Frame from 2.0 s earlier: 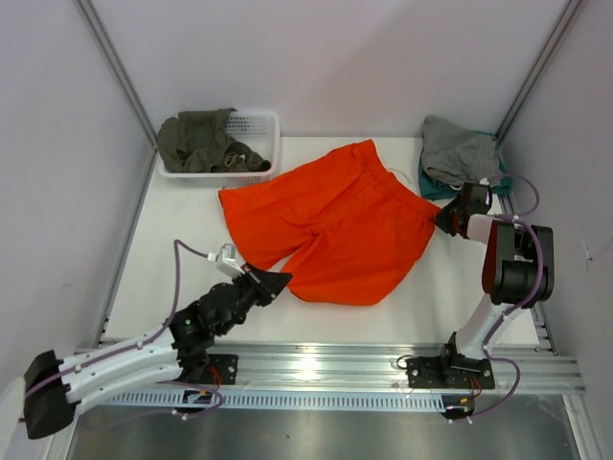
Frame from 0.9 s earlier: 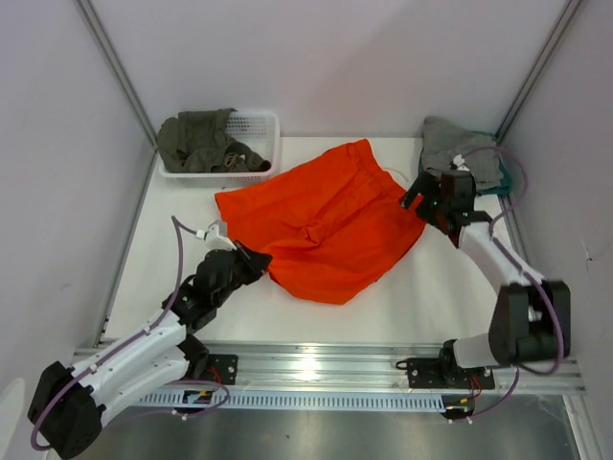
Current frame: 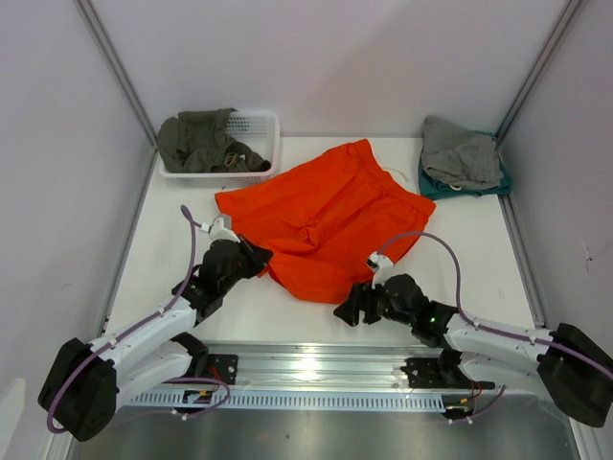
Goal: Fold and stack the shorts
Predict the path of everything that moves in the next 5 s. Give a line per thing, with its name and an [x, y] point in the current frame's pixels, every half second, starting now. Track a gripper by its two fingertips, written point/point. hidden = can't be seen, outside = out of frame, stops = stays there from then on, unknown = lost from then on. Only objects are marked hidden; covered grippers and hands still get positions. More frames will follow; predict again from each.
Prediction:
orange shorts: [326, 220] [326, 220] [325, 227] [324, 235] [321, 240] [321, 241] [321, 240] [320, 239] [319, 238] [320, 234] [321, 233]
robot's left gripper: [270, 252]/[270, 252] [271, 251]/[271, 251] [270, 250]/[270, 250] [270, 251]/[270, 251] [257, 255]/[266, 251] [251, 277]/[275, 270] [284, 300]/[312, 307] [290, 292]/[320, 307] [312, 304]/[337, 330] [319, 324]/[332, 343] [318, 332]/[326, 345]
robot's right gripper: [335, 311]/[352, 305] [329, 307]/[340, 302] [326, 304]/[326, 304] [327, 331]/[327, 331] [332, 318]/[355, 322] [385, 255]/[402, 266] [427, 232]/[439, 244] [425, 228]/[431, 235] [427, 221]/[427, 221] [429, 215]/[429, 215] [429, 216]/[429, 216]

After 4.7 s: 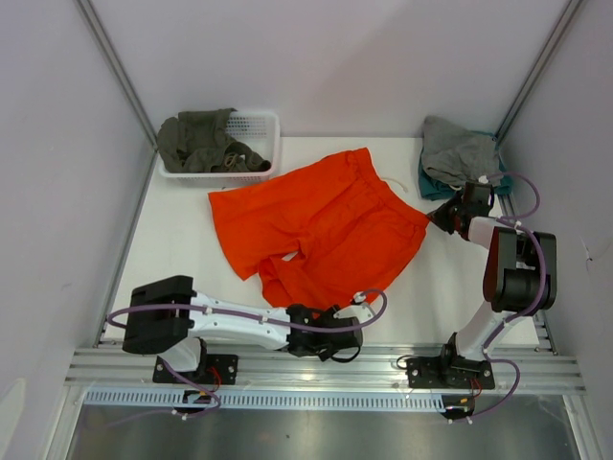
orange shorts: [321, 233] [321, 232] [321, 232] [330, 242] [345, 257] [370, 259] [375, 257] [369, 256] [365, 254] [358, 246] [352, 241]
robot's left gripper: [322, 332]/[330, 344] [313, 330]/[323, 344] [318, 340]/[318, 340] [343, 359]/[343, 359] [371, 370]/[371, 370] [400, 366]/[400, 366] [343, 304]/[343, 304] [316, 289]/[316, 289] [300, 271]/[300, 271] [283, 256]/[283, 256] [254, 251]/[271, 246]
robot's right gripper: [429, 216]/[429, 216] [429, 216]/[429, 216] [429, 217]/[429, 217] [435, 214]/[435, 214] [456, 210]/[456, 210] [479, 179]/[479, 179] [448, 157]/[448, 157] [439, 156]/[439, 156] [424, 155]/[424, 155] [419, 155]/[419, 155] [397, 143]/[413, 159]

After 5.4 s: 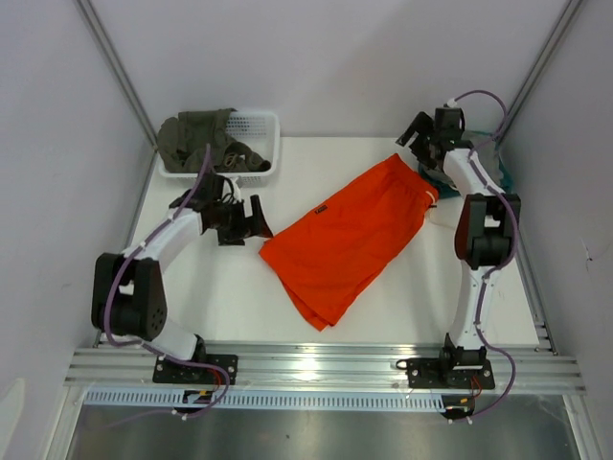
orange shorts: [349, 240] [349, 240] [349, 242] [344, 242] [337, 238] [320, 229] [306, 224] [301, 224] stops
robot's left gripper: [246, 244]/[271, 236] [261, 274]/[284, 265] [272, 274]/[294, 264] [287, 277]/[305, 266] [288, 271]/[288, 271] [249, 217]/[249, 217] [225, 229]/[225, 229] stops
robot's right gripper: [399, 143]/[418, 158] [402, 174]/[414, 182] [401, 192]/[412, 199] [400, 194]/[411, 200] [399, 204]/[409, 209] [387, 200]/[412, 212] [396, 224]/[415, 240] [386, 221]/[401, 235] [380, 213]/[398, 221] [374, 208]/[390, 215] [377, 220]/[382, 224]

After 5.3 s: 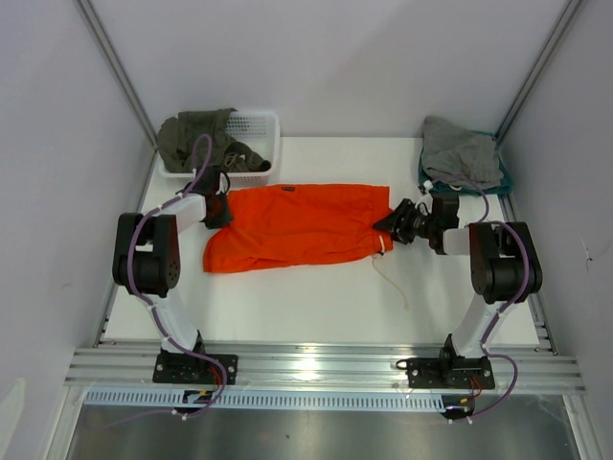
orange shorts: [300, 226] [299, 231] [297, 241] [298, 243] [297, 242] [294, 241] [287, 238] [285, 236] [303, 230] [321, 228] [330, 227]
robot's left gripper: [226, 226]/[226, 226] [226, 226]/[226, 226] [226, 226]/[226, 226] [226, 226]/[226, 226] [223, 226]/[223, 226] [223, 226]/[223, 226] [223, 226]/[223, 226] [223, 226]/[223, 226] [227, 226]/[227, 226] [227, 232]/[244, 227] [234, 219]/[258, 211]
robot's right gripper: [373, 226]/[378, 232] [372, 232]/[373, 232] [370, 269]/[371, 269] [365, 274]/[370, 276] [371, 264]/[392, 274] [374, 255]/[393, 268] [364, 248]/[374, 258] [361, 254]/[361, 254] [392, 235]/[392, 235] [417, 224]/[417, 224] [415, 217]/[415, 217]

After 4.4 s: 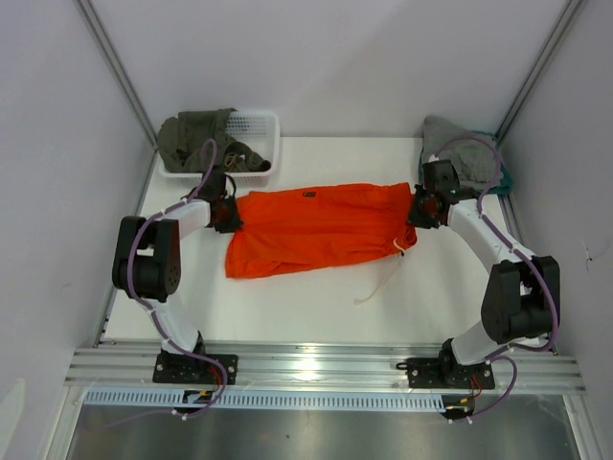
orange shorts: [319, 228] [331, 228] [322, 222] [324, 223] [330, 225] [339, 233] [341, 246] [334, 252] [319, 254] [313, 256] [304, 258]
robot's left gripper: [237, 230]/[241, 229] [224, 223]/[248, 214] [280, 220]/[301, 212] [308, 224]/[316, 220] [329, 239]/[335, 237] [347, 251]/[352, 250] [356, 254]/[363, 252] [291, 257]/[299, 254] [263, 284]/[271, 281] [270, 276]/[277, 274] [268, 279]/[275, 277]
robot's right gripper: [412, 224]/[412, 224] [418, 222]/[418, 222] [390, 198]/[390, 198] [395, 200]/[395, 200] [399, 207]/[399, 207] [411, 210]/[411, 210] [412, 210]/[412, 210] [390, 213]/[390, 213] [374, 215]/[374, 215] [337, 224]/[337, 224] [294, 231]/[294, 231]

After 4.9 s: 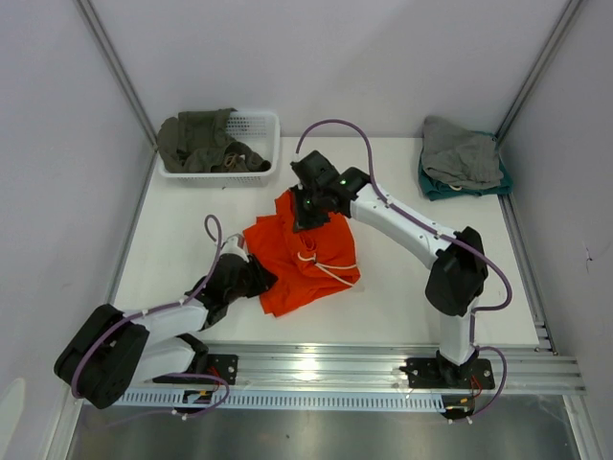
orange shorts: [305, 257] [298, 266] [296, 268] [294, 268] [295, 267] [292, 269] stops
robot's left gripper: [269, 279]/[275, 277] [268, 281]/[274, 279] [260, 288]/[267, 286] [247, 291]/[256, 287] [242, 257]/[253, 252] [258, 251]/[266, 246] [256, 257]/[263, 251] [250, 240]/[262, 234] [264, 247]/[277, 243] [271, 259]/[284, 255] [273, 257]/[286, 253]
robot's right gripper: [296, 231]/[296, 231] [284, 252]/[284, 252] [267, 255]/[286, 249] [282, 243]/[289, 242] [277, 282]/[279, 281] [269, 293]/[270, 292] [272, 290]/[276, 290] [299, 233]/[319, 233] [322, 244]/[338, 248] [320, 250]/[331, 253] [310, 261]/[315, 261]

